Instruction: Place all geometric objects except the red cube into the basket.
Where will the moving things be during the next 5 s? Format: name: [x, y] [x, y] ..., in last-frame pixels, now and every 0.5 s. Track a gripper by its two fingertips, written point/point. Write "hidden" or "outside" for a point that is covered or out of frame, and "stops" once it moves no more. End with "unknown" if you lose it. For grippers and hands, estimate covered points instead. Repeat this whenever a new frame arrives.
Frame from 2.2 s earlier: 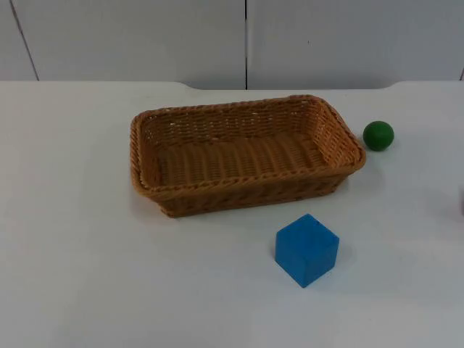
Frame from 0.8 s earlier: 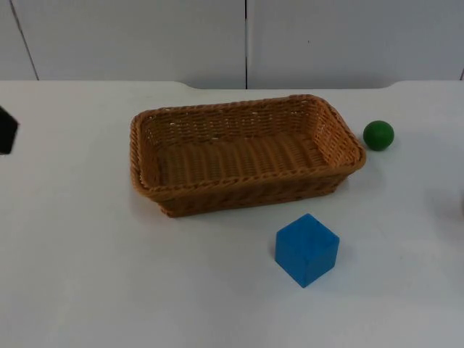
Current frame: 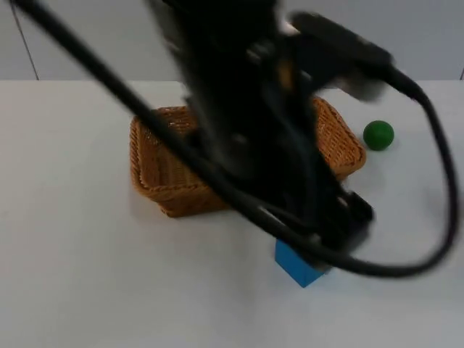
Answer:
blue cube: [307, 249] [307, 249] [306, 249] [306, 247] [306, 246] [306, 246] [309, 250] [319, 247] [338, 204] [274, 136] [149, 157]
robot's left gripper: [251, 192]/[315, 253] [323, 233]/[375, 291] [309, 232]/[356, 286] [305, 231]/[347, 285] [306, 217]/[352, 270] [300, 206]/[341, 260] [298, 224]/[337, 277] [307, 235]/[333, 270] [349, 182]/[388, 217] [259, 112]/[297, 139] [135, 140]/[171, 155]

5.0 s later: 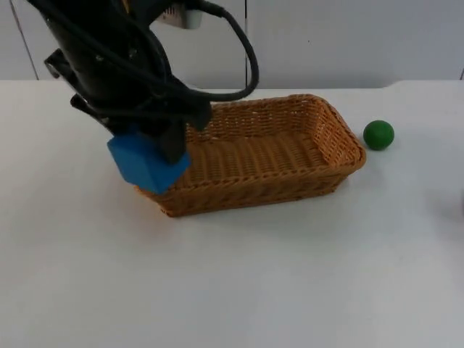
blue cube: [149, 157] [185, 135] [210, 135] [207, 154] stops
robot's left gripper: [135, 140]/[171, 155] [172, 121]/[206, 133] [200, 126]/[227, 139] [192, 140]/[230, 159] [177, 87]/[234, 106] [158, 70]/[220, 89] [29, 111]/[102, 123] outside outside outside outside
robot's right gripper: outside outside outside outside outside outside outside outside outside outside [402, 105]/[452, 92]

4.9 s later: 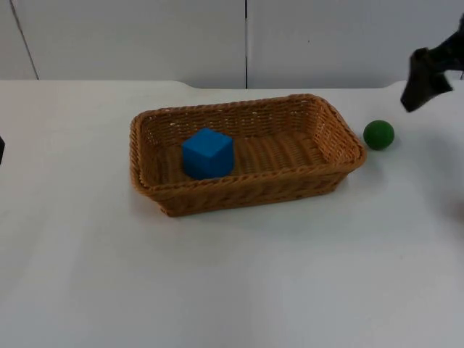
green ball: [378, 136] [378, 136] [378, 136] [384, 105] [426, 53] [350, 72] [314, 102] [289, 135] [289, 147] [289, 143] [289, 141]
robot's right gripper: [412, 103]/[463, 89] [367, 130]/[413, 118] [357, 142]/[395, 130] [373, 101]/[396, 94] [407, 57]/[433, 50] [340, 72]/[364, 62] [281, 104]/[304, 95] [275, 141]/[296, 131] [269, 142]/[304, 128] outside outside

